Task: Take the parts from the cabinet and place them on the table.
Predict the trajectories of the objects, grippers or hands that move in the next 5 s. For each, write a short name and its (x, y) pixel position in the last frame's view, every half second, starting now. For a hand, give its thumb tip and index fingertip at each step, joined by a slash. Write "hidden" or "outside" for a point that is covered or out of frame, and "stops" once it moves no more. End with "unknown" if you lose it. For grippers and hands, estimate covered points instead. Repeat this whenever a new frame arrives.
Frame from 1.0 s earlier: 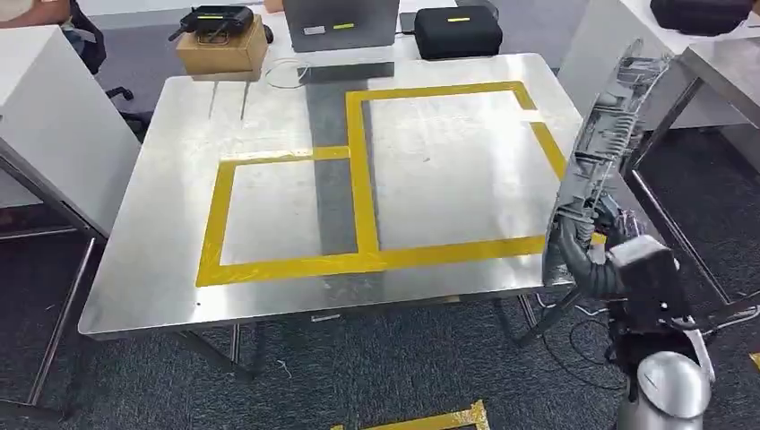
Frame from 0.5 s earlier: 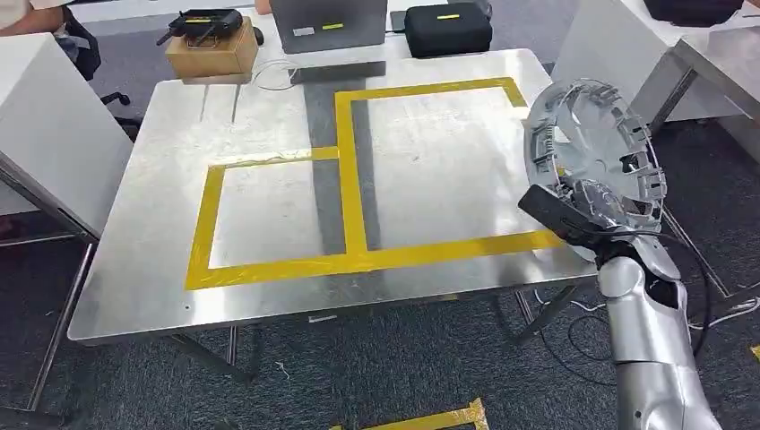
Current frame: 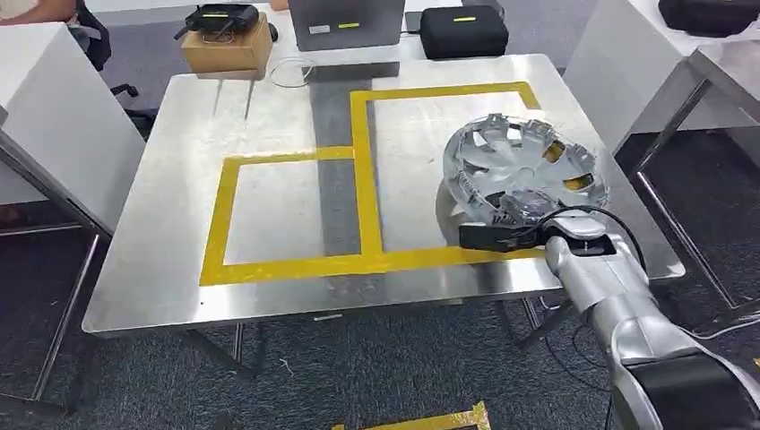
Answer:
silver wheel cover: (525, 182) (521, 186) (519, 186) (521, 180) (522, 174) (520, 162) (516, 144) (511, 127) (507, 112) (491, 92) (490, 80)
right robot hand: (505, 202)/(522, 192) (507, 126)/(519, 115) (520, 98)/(530, 84) (551, 140)/(562, 123) (581, 183)/(595, 162) (579, 200)/(592, 178) (565, 201)/(578, 181) (554, 203)/(568, 182) (545, 203)/(558, 181) (537, 213)/(547, 191) (522, 271)/(532, 260)

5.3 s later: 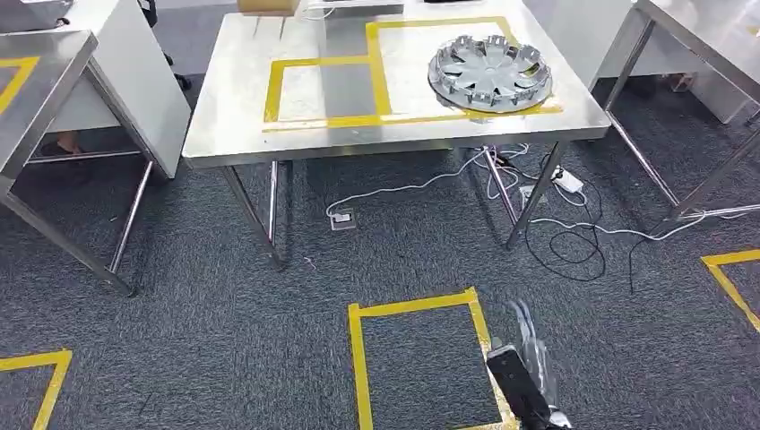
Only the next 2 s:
silver wheel cover: (489, 74) (484, 67) (478, 60) stops

